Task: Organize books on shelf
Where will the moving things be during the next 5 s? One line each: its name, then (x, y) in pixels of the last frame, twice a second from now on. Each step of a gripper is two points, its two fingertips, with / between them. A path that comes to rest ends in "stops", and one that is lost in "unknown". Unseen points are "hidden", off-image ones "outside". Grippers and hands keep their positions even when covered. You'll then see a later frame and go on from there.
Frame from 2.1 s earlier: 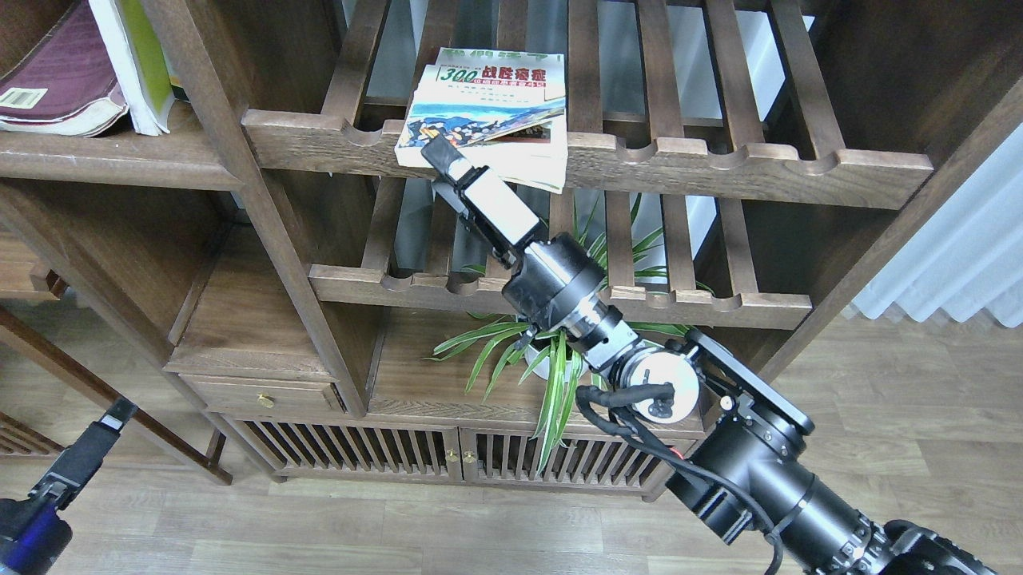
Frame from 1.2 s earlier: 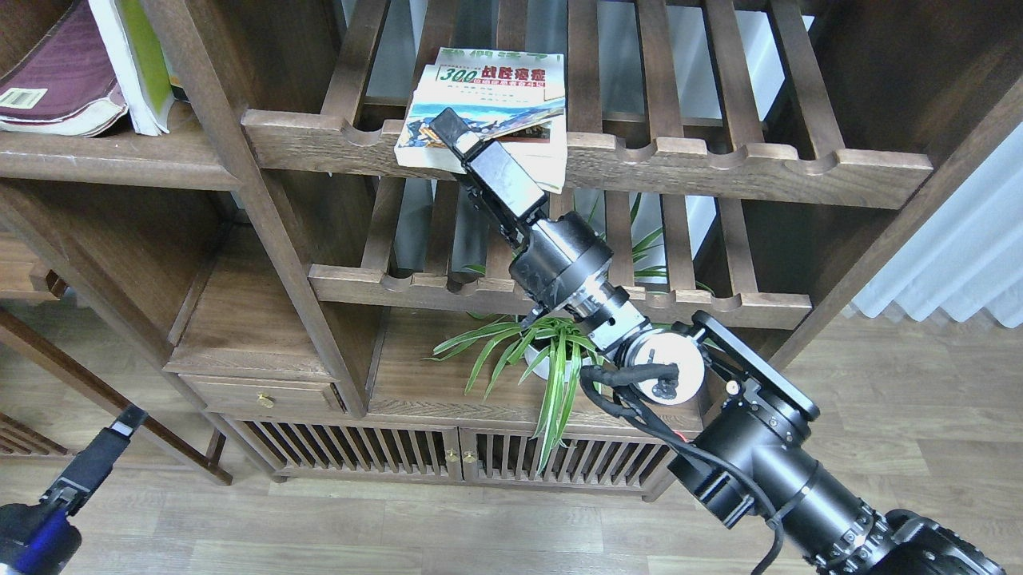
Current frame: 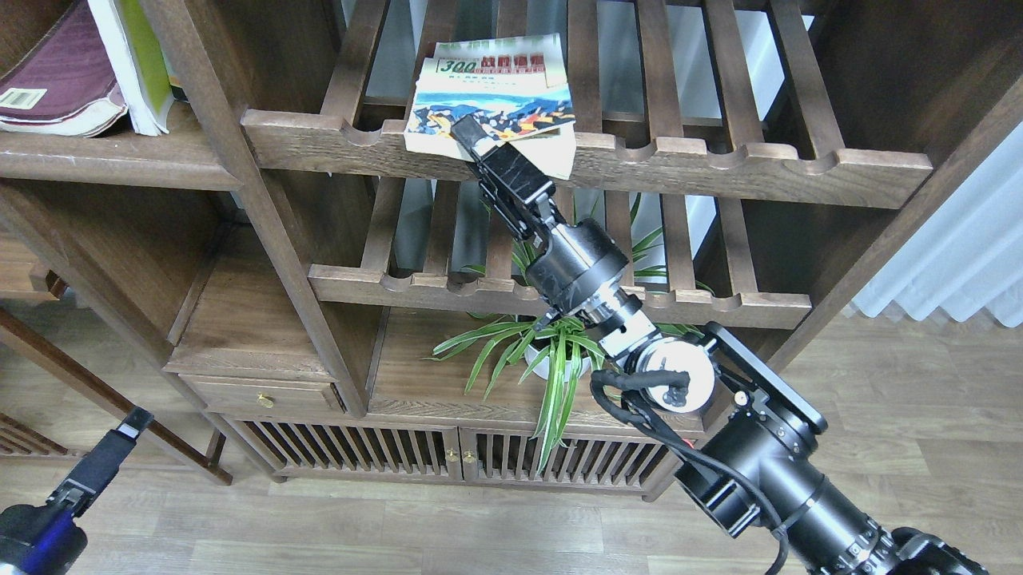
white paperback book with colorful cover: (491, 105) (526, 112) (576, 174) (578, 221) (551, 362) (515, 457) (475, 476) (475, 476) (469, 474) (439, 467) (255, 397)
robot's left gripper: (115, 402)/(183, 443) (116, 404)/(185, 444) (120, 417)/(191, 453) (180, 415)/(249, 448) (301, 444)/(361, 481) (369, 460)/(428, 496) (403, 472)/(445, 501) (406, 449)/(440, 470) (434, 462)/(440, 466) (394, 432)/(398, 435) (199, 366)/(206, 369)
robot's right gripper: (471, 129)/(467, 132) (498, 162)/(495, 164) (574, 303)/(570, 305) (602, 408)/(598, 410) (556, 484)/(552, 487) (481, 536)/(477, 540) (473, 547)/(469, 551) (476, 553)/(473, 557) (478, 556)/(474, 560) (505, 539)/outside (508, 565)/outside

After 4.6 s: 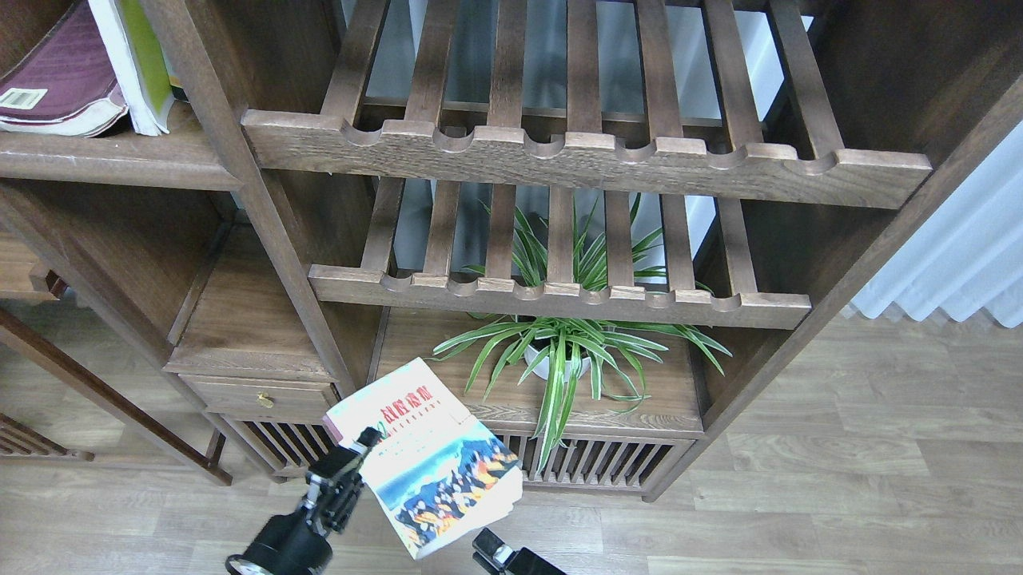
white paperback book with colorful cover: (424, 457) (187, 372) (47, 313) hidden (19, 35) (25, 25) (34, 10) (69, 30) (86, 44) stops
robot's left gripper: (368, 412)/(373, 414) (132, 344)/(139, 347) outside outside outside outside outside outside outside outside/(50, 94) (32, 173)/(114, 239)
robot's right gripper: (504, 541)/outside (512, 563)/outside (509, 566)/outside (508, 572)/outside (505, 571)/outside outside outside outside outside outside (507, 501)/(460, 561)

